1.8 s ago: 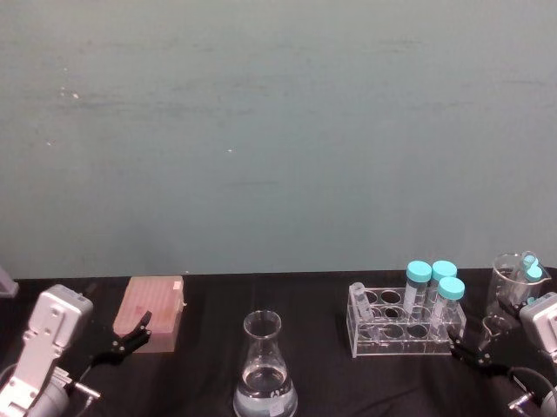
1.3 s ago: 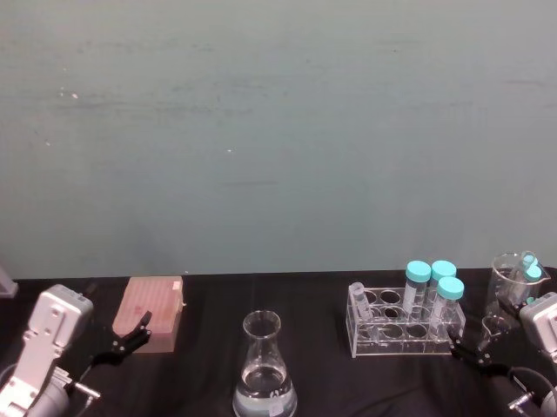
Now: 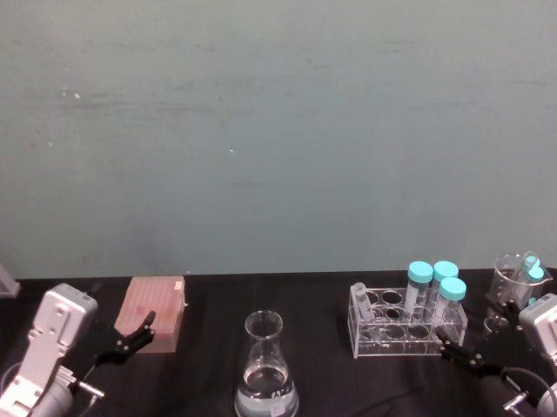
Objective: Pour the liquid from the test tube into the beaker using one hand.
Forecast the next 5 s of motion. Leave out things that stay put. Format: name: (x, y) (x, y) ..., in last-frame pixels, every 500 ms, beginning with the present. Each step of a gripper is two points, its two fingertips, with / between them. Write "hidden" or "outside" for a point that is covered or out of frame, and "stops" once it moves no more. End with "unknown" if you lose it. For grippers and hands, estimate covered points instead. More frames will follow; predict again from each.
right gripper: (438, 329)/(488, 296) (392, 317)/(437, 279) (362, 307)/(404, 268) (348, 309)/(391, 273) (343, 315)/(386, 279) (341, 315)/(383, 279) (339, 317)/(380, 281) (338, 317)/(378, 284) (343, 313)/(373, 289) (350, 308)/(367, 295) (351, 306)/(365, 296)

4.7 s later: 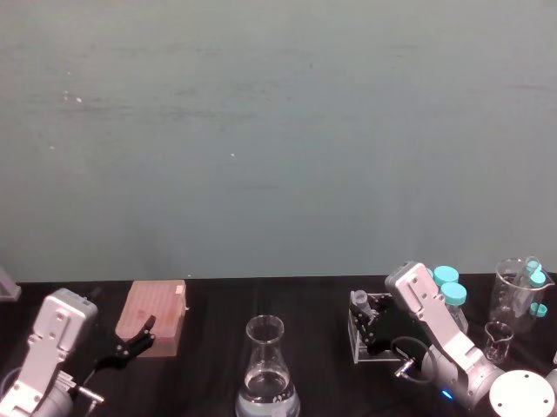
clear uncapped test tube: (367, 318) (366, 318) (365, 319) (349, 309) (329, 296) (309, 284) (309, 285) (314, 289) (313, 290) (308, 286) (306, 282)
right gripper: (352, 306)/(366, 296) (350, 306)/(364, 297) (349, 307)/(363, 297) (332, 296)/(346, 286) (310, 284)/(325, 272) (289, 271)/(304, 257) (288, 278)/(300, 262) (293, 289)/(301, 271) (293, 297)/(297, 276) (289, 297)/(291, 275) (288, 295)/(287, 274)

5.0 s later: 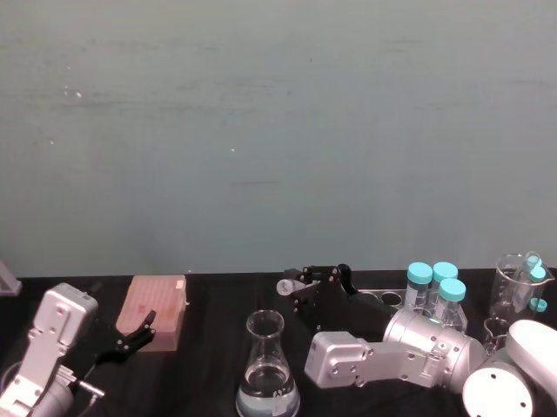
clear uncapped test tube: (306, 282) (303, 283) (300, 283) (298, 280) (296, 279) (294, 278) (293, 278) (292, 277) (294, 278) (290, 278) (289, 278)
right gripper: (288, 295)/(287, 274) (286, 297)/(284, 276) (285, 299)/(281, 279) (285, 298)/(279, 278) (285, 297)/(277, 278) (284, 297)/(275, 279) (284, 297)/(274, 279) (284, 297)/(274, 279) (285, 298)/(275, 280) (281, 299)/(270, 281) (281, 299)/(270, 281)

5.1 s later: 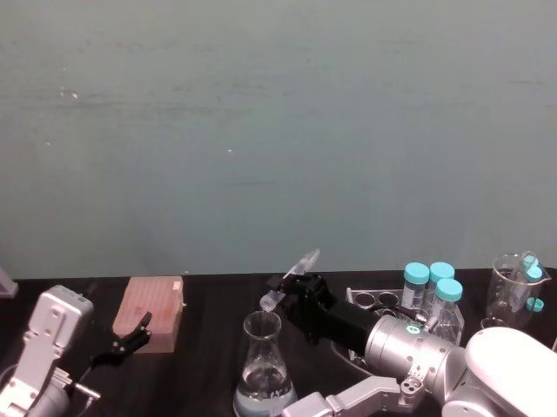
clear uncapped test tube: (289, 278) (290, 277) (290, 283) (289, 281) (304, 266) (338, 268) (371, 282) (384, 285) (383, 284) (376, 286) (372, 290)
right gripper: (281, 299)/(270, 281) (283, 299)/(271, 281) (283, 304)/(271, 288) (280, 302)/(269, 286) (287, 280)/(284, 261) (319, 260)/(331, 247) (355, 267)/(375, 261) (370, 270)/(391, 267) (369, 269)/(390, 265) (362, 271)/(383, 267) (359, 275)/(379, 270)

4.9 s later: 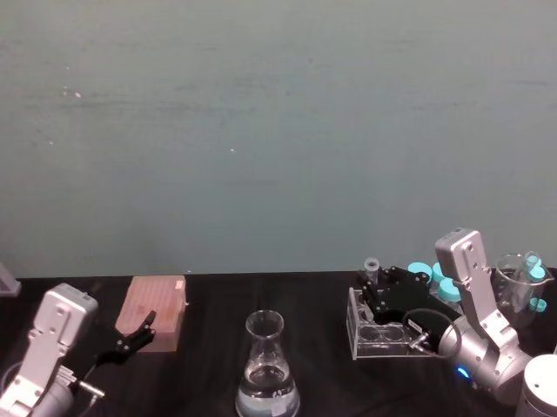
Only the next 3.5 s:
clear uncapped test tube: (372, 288) (373, 293) (372, 297) (371, 301) (373, 304) (373, 304) (372, 307) (366, 308)
right gripper: (359, 274)/(379, 269) (360, 279)/(380, 274) (359, 283)/(379, 278) (358, 287)/(378, 283) (360, 290)/(380, 285) (360, 291)/(380, 286) (351, 295)/(385, 277) (342, 300)/(385, 272)

